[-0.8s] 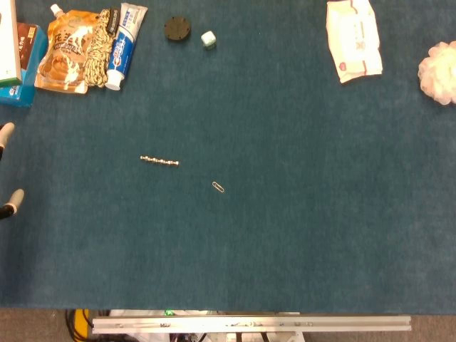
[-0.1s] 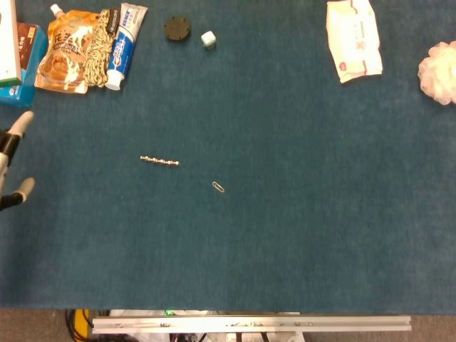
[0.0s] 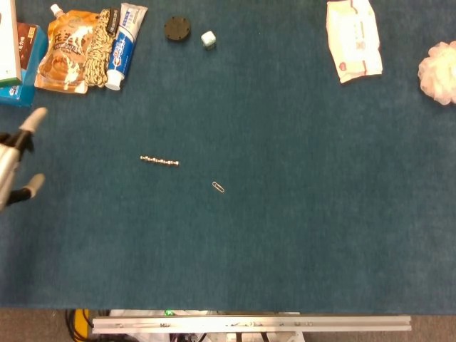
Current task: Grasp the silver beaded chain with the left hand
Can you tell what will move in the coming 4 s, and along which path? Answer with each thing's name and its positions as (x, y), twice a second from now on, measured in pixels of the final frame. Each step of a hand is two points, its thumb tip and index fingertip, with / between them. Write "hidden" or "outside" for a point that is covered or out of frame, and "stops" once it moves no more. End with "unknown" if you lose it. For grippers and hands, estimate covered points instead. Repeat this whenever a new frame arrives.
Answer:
left hand: (41, 176)/(44, 110) (90, 163)/(97, 124) (127, 158)/(135, 135) (138, 162)/(142, 145) (144, 165)/(146, 151) (147, 162)/(147, 152) (148, 162)/(147, 154) (149, 161)/(148, 153) (156, 164)/(156, 158)

